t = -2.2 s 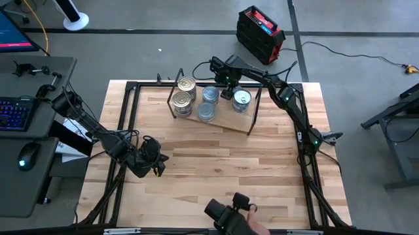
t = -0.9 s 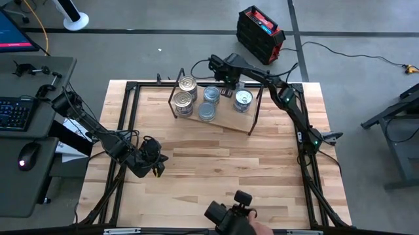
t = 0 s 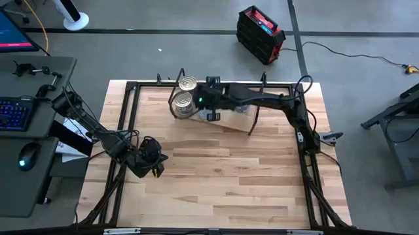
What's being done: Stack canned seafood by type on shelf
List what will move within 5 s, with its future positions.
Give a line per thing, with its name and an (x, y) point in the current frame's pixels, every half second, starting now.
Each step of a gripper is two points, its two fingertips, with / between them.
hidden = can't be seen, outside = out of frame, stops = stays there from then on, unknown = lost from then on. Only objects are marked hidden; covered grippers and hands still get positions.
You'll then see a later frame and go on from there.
small light blue can: (207, 111) (207, 111) (207, 109) (208, 106) (208, 103) (209, 99) (210, 95) (211, 92) stops
robot's left gripper: (168, 158)/(168, 158) (168, 158)/(168, 158) (168, 158)/(168, 158) (168, 158)/(168, 158) (168, 158)/(168, 158) (167, 158)/(167, 158) (167, 158)/(167, 158) (167, 157)/(167, 157) (167, 157)/(167, 157) (167, 158)/(167, 158) (167, 148)/(167, 148)
robot's right gripper: (209, 97)/(209, 93) (207, 96)/(208, 92) (209, 98)/(209, 93) (210, 98)/(210, 93) (210, 105)/(211, 97) (210, 102)/(211, 91) (207, 101)/(207, 89) (220, 85)/(224, 74) (226, 89)/(231, 80) (222, 90)/(228, 81) (228, 88)/(233, 79)

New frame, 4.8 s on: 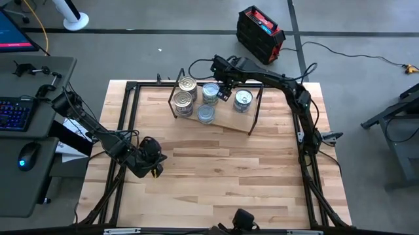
small light blue can: (206, 114) (206, 114) (206, 114) (206, 114) (206, 115) (210, 120) stops
tall silver can: (183, 104) (183, 104) (183, 104) (183, 104) (184, 104) (186, 111) stops
tall silver can: (188, 88) (188, 88) (188, 88) (188, 88) (188, 89) (189, 95) stops
robot's left gripper: (167, 158)/(167, 158) (165, 115)/(165, 115) (168, 107)/(168, 107) (167, 99)/(167, 99) (173, 102)/(173, 102) (177, 113)/(177, 113) (178, 118)/(178, 118) (178, 118)/(178, 118) (177, 116)/(177, 116) (176, 113)/(176, 113) (174, 109)/(174, 109)
robot's right gripper: (225, 92)/(230, 83) (232, 86)/(238, 76) (244, 107)/(251, 96) (247, 121)/(256, 109) (248, 124)/(256, 112) (248, 125)/(257, 114) (264, 145)/(272, 140) (260, 129)/(267, 128) (258, 122)/(265, 120) (253, 116)/(259, 115) (248, 112)/(254, 111)

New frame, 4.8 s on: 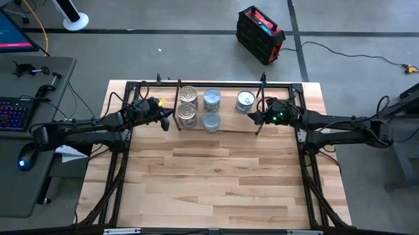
robot's left gripper: (175, 110)/(175, 110) (172, 105)/(172, 105) (170, 96)/(170, 96) (168, 94)/(168, 94) (169, 99)/(169, 99) (171, 131)/(171, 131) (168, 124)/(168, 124) (168, 126)/(168, 126) stops
robot's right gripper: (248, 115)/(254, 114) (249, 105)/(255, 105) (248, 97)/(255, 98) (248, 90)/(255, 91) (268, 81)/(275, 81) (267, 95)/(270, 92) (256, 105)/(261, 101) (259, 108)/(259, 103) (267, 126)/(264, 116) (274, 140)/(267, 130) (262, 157)/(258, 148)

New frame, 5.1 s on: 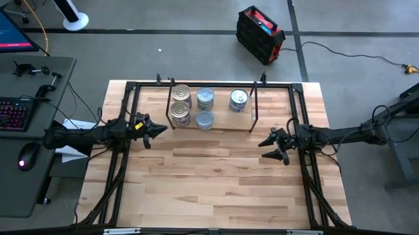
robot's right gripper: (261, 156)/(258, 147) (269, 146)/(264, 137) (268, 149)/(264, 139) stops

